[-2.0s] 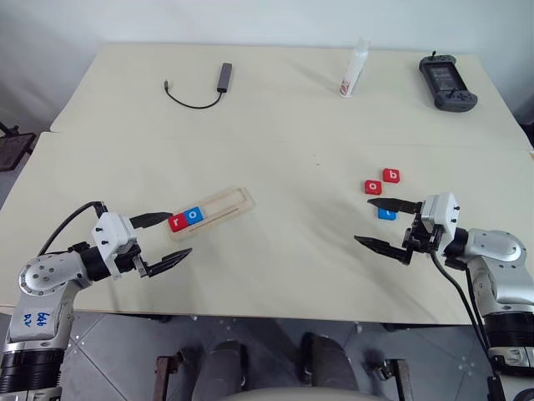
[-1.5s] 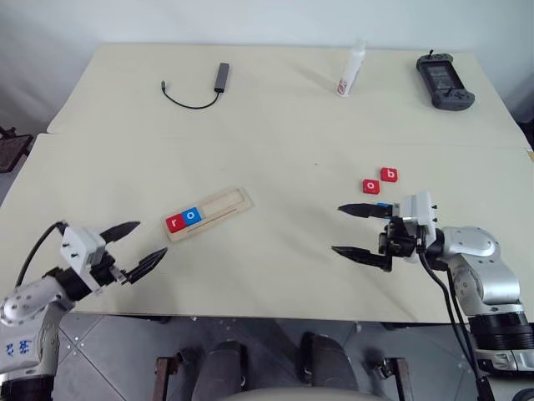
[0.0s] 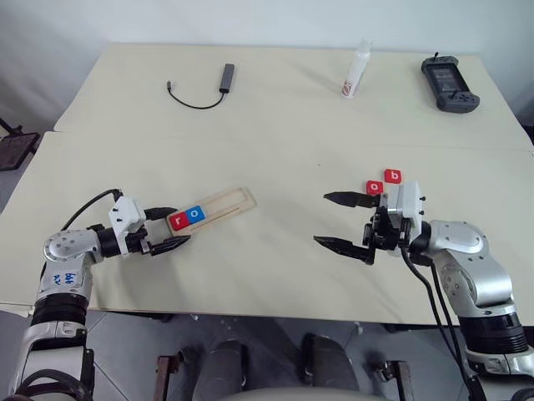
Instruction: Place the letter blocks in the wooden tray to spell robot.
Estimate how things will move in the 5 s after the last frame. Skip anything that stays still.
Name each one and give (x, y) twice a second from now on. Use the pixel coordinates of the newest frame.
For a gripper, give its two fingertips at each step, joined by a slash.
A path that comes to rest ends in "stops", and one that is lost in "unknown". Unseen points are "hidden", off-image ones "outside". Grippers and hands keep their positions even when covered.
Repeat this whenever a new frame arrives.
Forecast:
wooden tray: (211, 213) (257, 224) (304, 235) (300, 234) stops
red letter r block: (179, 221) (225, 224) (271, 228) (267, 228) stops
blue letter o block: (194, 215) (241, 222) (288, 230) (284, 229) stops
red letter b block: (393, 176) (396, 177) (400, 178) (394, 176) (390, 174) (395, 174) (400, 175) (390, 171) (396, 163) (381, 221) (380, 231)
left gripper: (178, 210)/(191, 236) (226, 212)/(232, 241) (274, 215)/(274, 247) (236, 215)/(243, 249) (211, 217)/(224, 252) (213, 217)/(229, 250) (215, 216)/(233, 249) (222, 215)/(239, 250) (229, 213)/(244, 250) (241, 213)/(253, 251) (242, 212)/(252, 251)
right gripper: (324, 195)/(314, 237) (362, 212)/(345, 249) (400, 229)/(375, 261) (435, 222)/(400, 242) (452, 198)/(414, 210) (427, 185)/(402, 193) (402, 173)/(390, 176) (392, 170)/(380, 174) (398, 161)/(388, 166) (385, 219)/(372, 224) (399, 215)/(365, 236)

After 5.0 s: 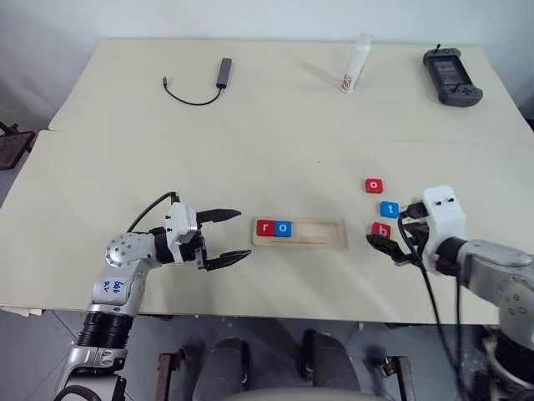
red letter b block: (380, 231) (380, 231) (380, 236) (355, 235) (327, 232) (300, 229) stops
left gripper: (242, 212)/(252, 251) (238, 216)/(248, 256) (237, 221)/(247, 263) (237, 223)/(248, 264) (237, 223)/(249, 265) (238, 224)/(249, 265) (234, 217)/(247, 256) (228, 209)/(242, 245) (230, 210)/(244, 246) stops
right gripper: (399, 215)/(365, 236) (380, 214)/(370, 246) (375, 226)/(372, 243) (352, 221)/(349, 243) (327, 213)/(326, 242) (303, 205)/(302, 241) (368, 209)/(352, 238) (443, 211)/(408, 230) (415, 176)/(385, 197) (403, 177)/(375, 194) (385, 177)/(363, 188)

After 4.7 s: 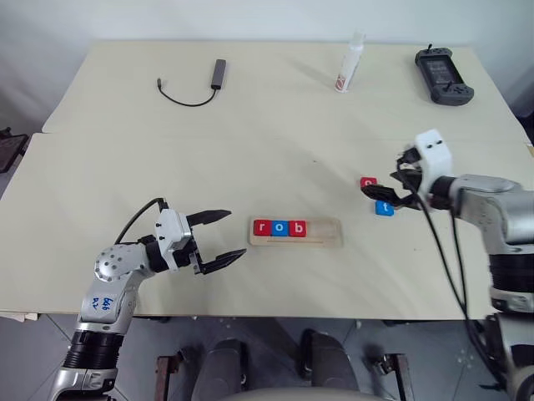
red letter o block: (369, 184) (372, 183) (377, 199) (381, 230) (377, 239) (371, 236) (354, 232) (323, 230) (324, 230) (321, 230) (312, 228)
left gripper: (232, 212)/(247, 249) (230, 212)/(246, 249) (233, 213)/(249, 251) (242, 213)/(254, 252) (243, 216)/(254, 254) (241, 220)/(251, 261) (239, 223)/(249, 265) (237, 222)/(250, 264) stops
right gripper: (390, 175)/(361, 189) (382, 179)/(364, 187) (381, 197)/(369, 202) (394, 222)/(373, 229) (403, 219)/(376, 237) (382, 222)/(369, 240) (354, 223)/(352, 241) (320, 215)/(320, 241) (327, 215)/(328, 239) (335, 228)/(334, 234) (322, 228)/(322, 232)

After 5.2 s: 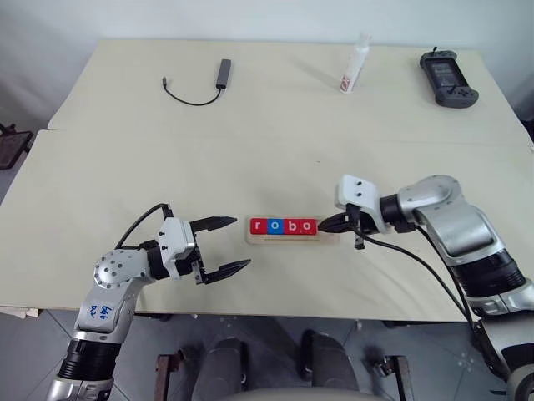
blue letter t block: hidden (395, 211) (385, 207) (387, 208) (385, 212) (375, 224) (366, 233) (365, 232) (341, 228) (327, 228) (326, 230)
left gripper: (238, 219)/(251, 260) (238, 212)/(251, 252) (241, 208)/(253, 247) (242, 213)/(255, 252) (243, 215)/(255, 254) (246, 214)/(257, 254) (246, 212)/(258, 252) (241, 216)/(254, 256) stops
right gripper: (318, 226)/(318, 229) (421, 192)/(392, 219) (446, 226)/(410, 239) (406, 211)/(385, 216) (389, 205)/(374, 211) (385, 207)/(365, 223) (373, 217)/(356, 248) (365, 221)/(359, 240) (339, 218)/(337, 236) (326, 212)/(323, 239) (330, 217)/(328, 239)

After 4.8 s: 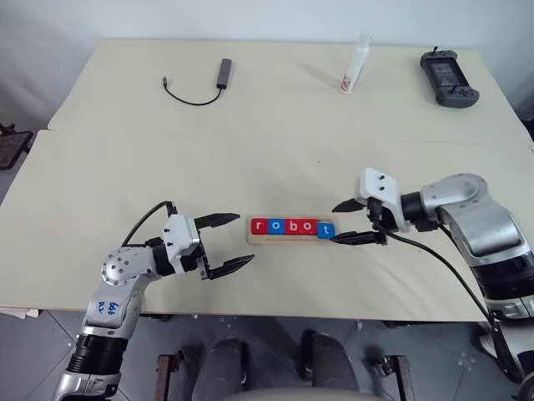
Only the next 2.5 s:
left gripper: (240, 216)/(255, 256) (240, 216)/(254, 256) (239, 216)/(254, 256) (231, 217)/(245, 257) (210, 216)/(225, 254) (195, 210)/(212, 246)
right gripper: (332, 211)/(330, 239) (327, 226)/(325, 239) (324, 234)/(322, 238) (348, 227)/(344, 240) (385, 214)/(374, 245) (382, 202)/(367, 241)

